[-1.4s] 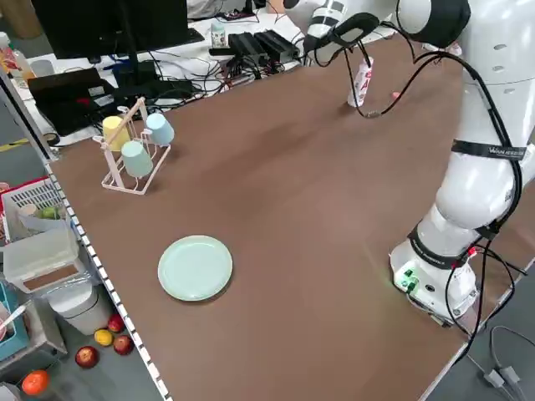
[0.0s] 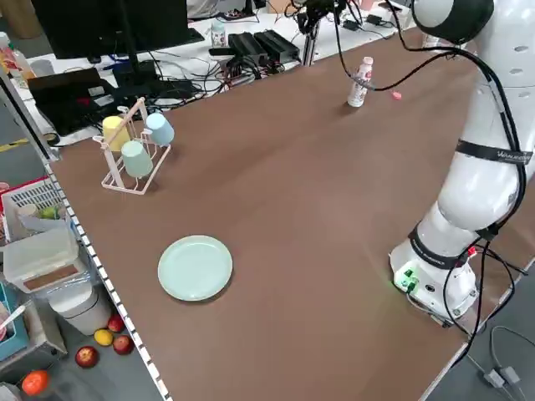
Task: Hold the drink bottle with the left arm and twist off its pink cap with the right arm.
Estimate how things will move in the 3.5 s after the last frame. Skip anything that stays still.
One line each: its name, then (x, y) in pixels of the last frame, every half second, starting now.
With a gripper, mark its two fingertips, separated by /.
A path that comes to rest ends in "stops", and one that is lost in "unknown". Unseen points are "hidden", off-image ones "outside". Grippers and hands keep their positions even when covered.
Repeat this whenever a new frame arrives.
robot gripper: (303, 33)/(318, 28) (292, 31)/(312, 25) (281, 29)/(306, 22) (270, 22)/(297, 16) (262, 24)/(288, 17) stops

